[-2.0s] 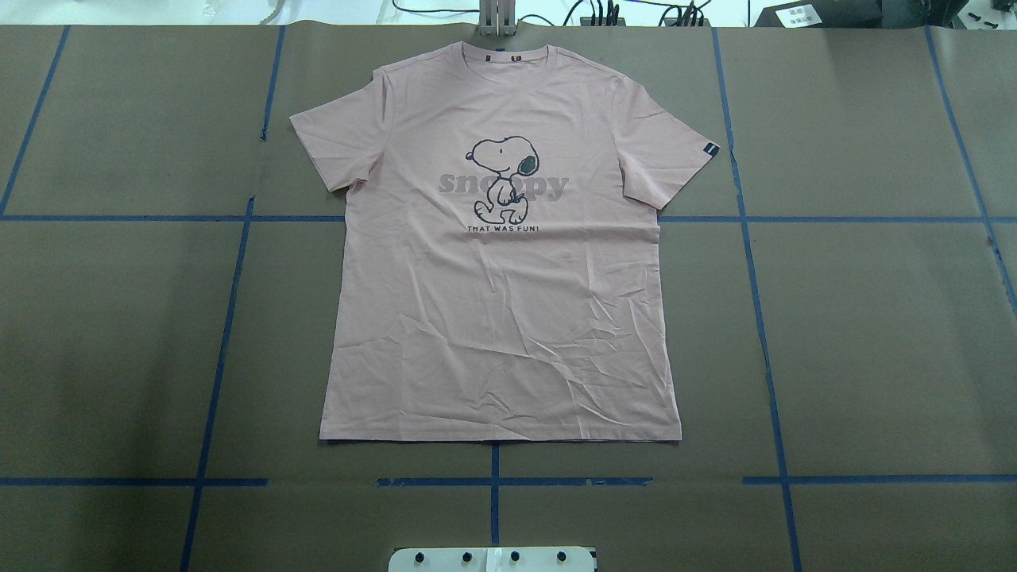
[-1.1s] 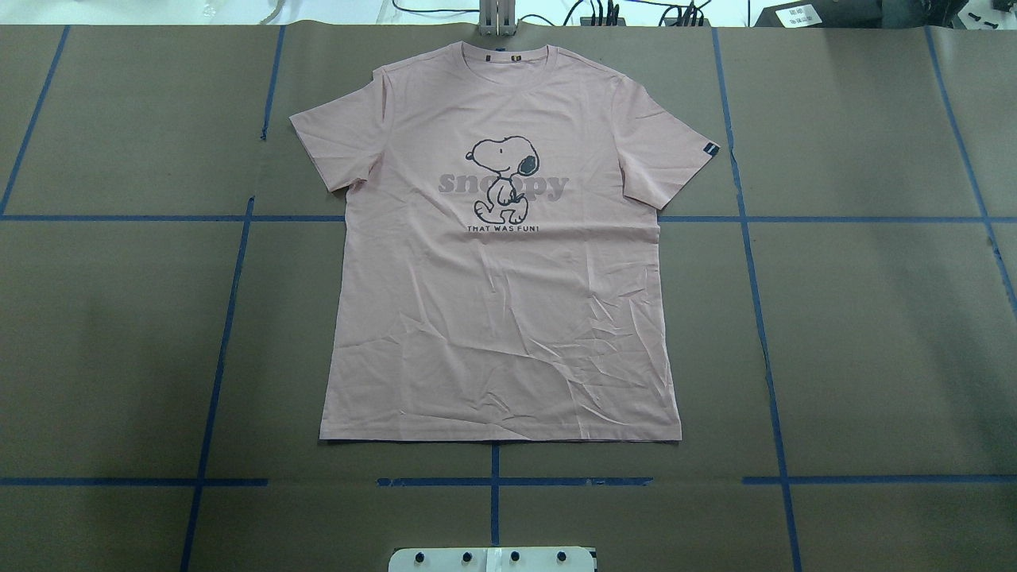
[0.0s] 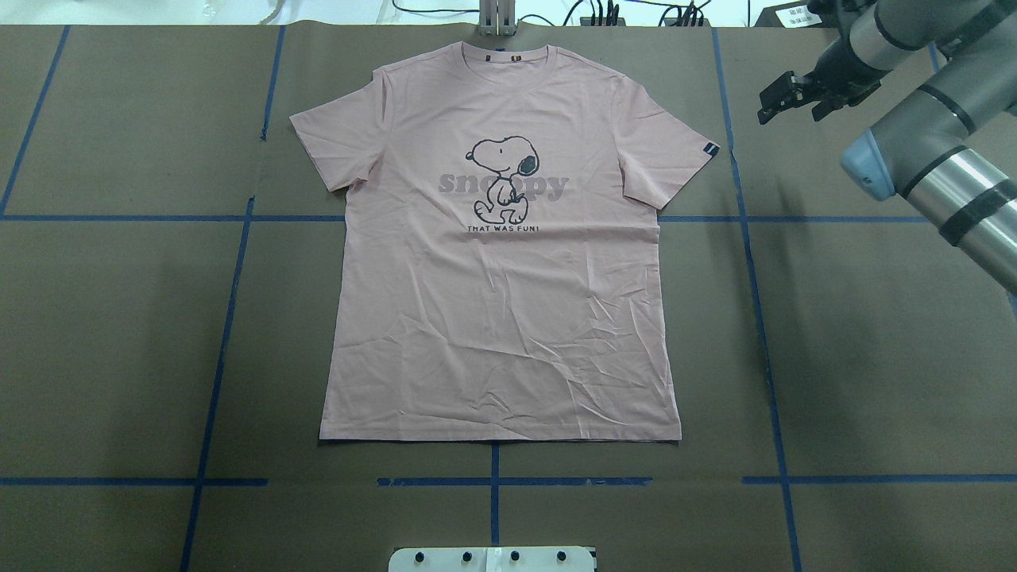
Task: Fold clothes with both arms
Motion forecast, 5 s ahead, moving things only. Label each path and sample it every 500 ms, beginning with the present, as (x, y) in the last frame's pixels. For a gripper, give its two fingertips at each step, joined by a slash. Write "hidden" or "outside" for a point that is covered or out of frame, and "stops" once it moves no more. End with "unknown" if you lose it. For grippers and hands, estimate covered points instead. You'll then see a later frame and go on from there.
robot's right gripper: (761, 121)/(811, 117) (714, 132)/(763, 126) (694, 139)/(742, 132) (690, 150)/(735, 142) (693, 154)/(732, 147) (706, 153)/(714, 151) (693, 136)/(693, 136) (626, 121)/(627, 121) (571, 122)/(572, 122) (552, 131)/(575, 125) (529, 127)/(582, 122)

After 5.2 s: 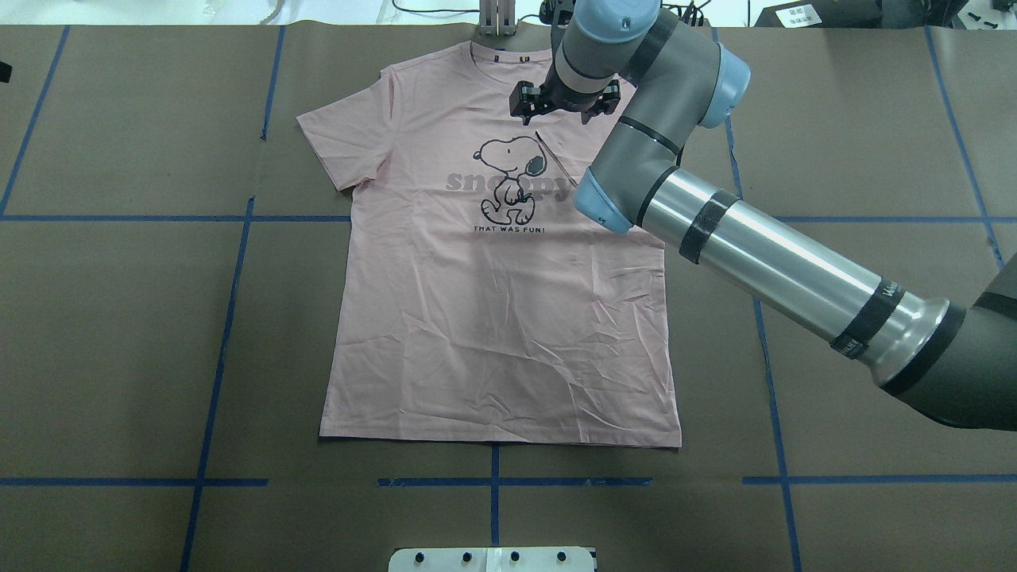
robot's left gripper: outside/(14, 78) (119, 93)/(176, 90) (228, 103)/(282, 100) (263, 111)/(313, 110) (275, 114)/(322, 114) (283, 122)/(326, 123) (292, 124)/(320, 124) (317, 112)/(317, 112) (380, 103)/(381, 102) (448, 110)/(448, 109) (447, 115)/(469, 108)
robot's right gripper: (529, 121)/(583, 119) (596, 116)/(658, 124) (688, 142)/(752, 149) (732, 158)/(796, 161) stops

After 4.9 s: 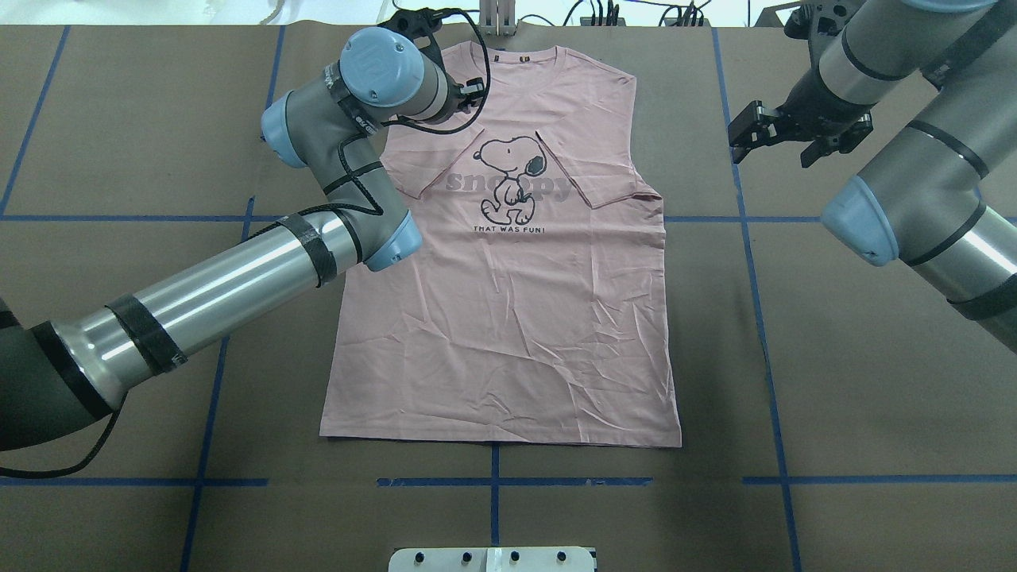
robot's left gripper: (447, 114)/(464, 108) (441, 132)/(491, 117) (373, 179)/(429, 168) (334, 220)/(395, 211) (331, 229)/(391, 221) (337, 234)/(398, 226) (341, 236)/(402, 228) (342, 237)/(403, 229) (342, 237)/(402, 229) (344, 238)/(404, 229) (341, 313)/(400, 295)
robot's right gripper: (736, 159)/(799, 162) (732, 166)/(795, 169) (715, 239)/(777, 246) (646, 343)/(707, 356) (625, 412)/(686, 424) (638, 425)/(699, 435) (642, 424)/(702, 435) (645, 419)/(702, 430) (663, 426)/(678, 429) (666, 424)/(667, 424) (665, 414)/(666, 415)

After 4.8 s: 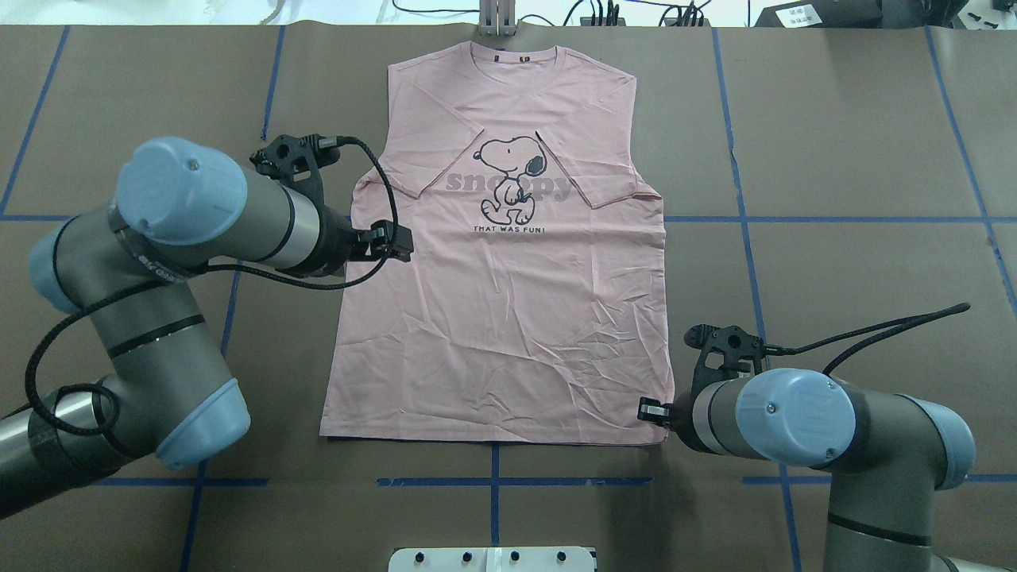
pink Snoopy T-shirt: (505, 259) (505, 259) (505, 259) (505, 259) (505, 259) (505, 259) (505, 259) (505, 259) (505, 260) (504, 284) (498, 343)
robot's left gripper: (345, 268)/(405, 255) (331, 367)/(392, 344) (316, 409)/(376, 385) (298, 420)/(357, 395) (299, 440)/(358, 415) (313, 442)/(357, 423) (335, 434)/(347, 428) (343, 427)/(344, 427) (344, 428)/(345, 427) (351, 466)/(352, 466) (324, 553)/(325, 553)
robot's right gripper: (664, 419)/(665, 420) (666, 409)/(667, 409) (667, 405)/(668, 405) (666, 403)/(667, 403) (666, 403)/(667, 403) (666, 402)/(667, 403) (666, 402)/(668, 402) (667, 402)/(668, 402) (665, 405)/(666, 405) (676, 423)/(677, 424) (711, 486)/(713, 487)

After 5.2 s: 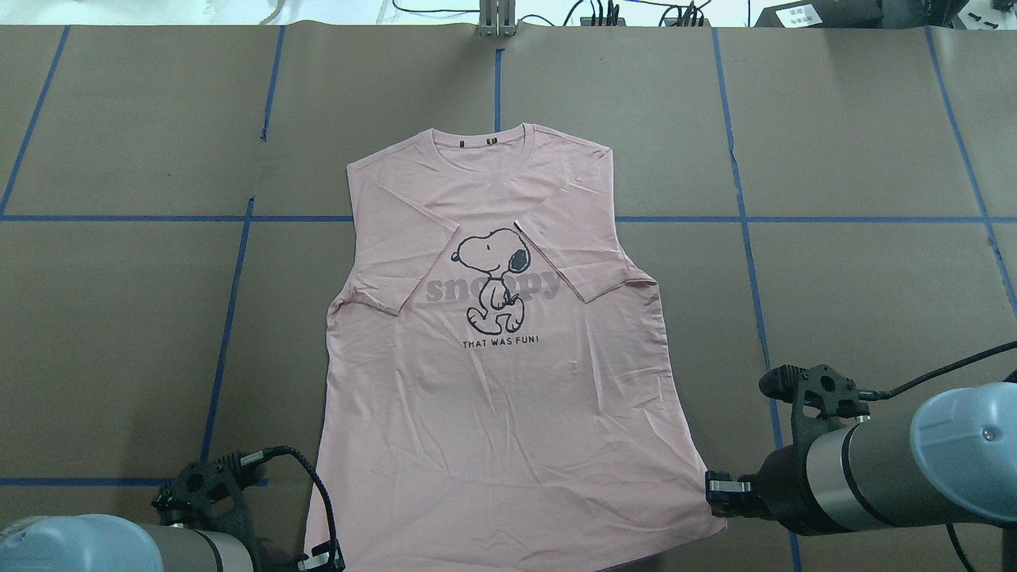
pink Snoopy T-shirt: (496, 367) (491, 323) (488, 294) (485, 266) (484, 248) stops
robot's left gripper: outside (323, 469)/(324, 468) (326, 296)/(327, 296) (318, 204)/(319, 203) (319, 189)/(320, 189) (324, 181)/(324, 181) (334, 174)/(335, 174) (324, 179)/(340, 169) (306, 179)/(353, 152) (317, 172)/(368, 141) (322, 173)/(374, 142)
robot's right gripper: (713, 504)/(714, 504) (668, 429)/(669, 429) (641, 256)/(642, 256) (623, 167)/(624, 168) (626, 145)/(627, 145) (629, 138)/(630, 138) (617, 136)/(618, 136) (605, 146)/(626, 154) (600, 159)/(650, 177) (626, 221)/(678, 241) (625, 265)/(677, 282)

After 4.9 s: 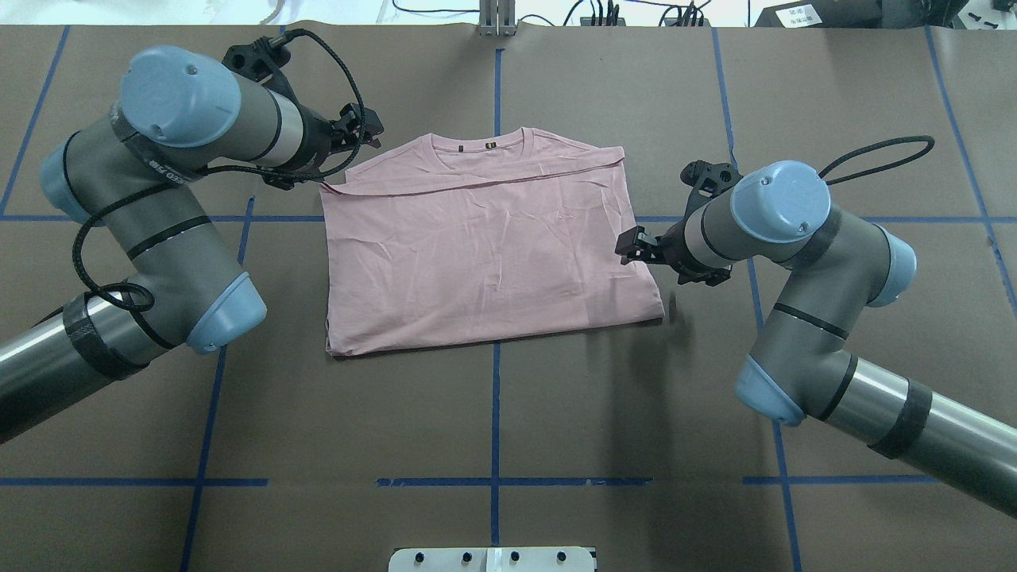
pink Snoopy T-shirt: (485, 245) (485, 245) (485, 245) (485, 245) (511, 270) (569, 326) (627, 383) (632, 396) stops
robot's left gripper: (322, 173)/(374, 142) (323, 172)/(375, 141) (322, 173)/(374, 142) (320, 174)/(372, 143) (322, 173)/(374, 142) (325, 172)/(377, 141) (327, 173)/(380, 141) (352, 206)/(406, 174) (398, 336)/(452, 297) (411, 410)/(461, 372) (411, 415)/(458, 379)
robot's right gripper: (626, 260)/(678, 278) (620, 277)/(672, 293) (621, 286)/(671, 301) (636, 294)/(656, 300) (649, 303)/(650, 304) (715, 371)/(716, 371) (755, 536)/(756, 536) (725, 547)/(757, 554) (705, 402)/(763, 421) (695, 324)/(750, 343) (693, 313)/(748, 333)

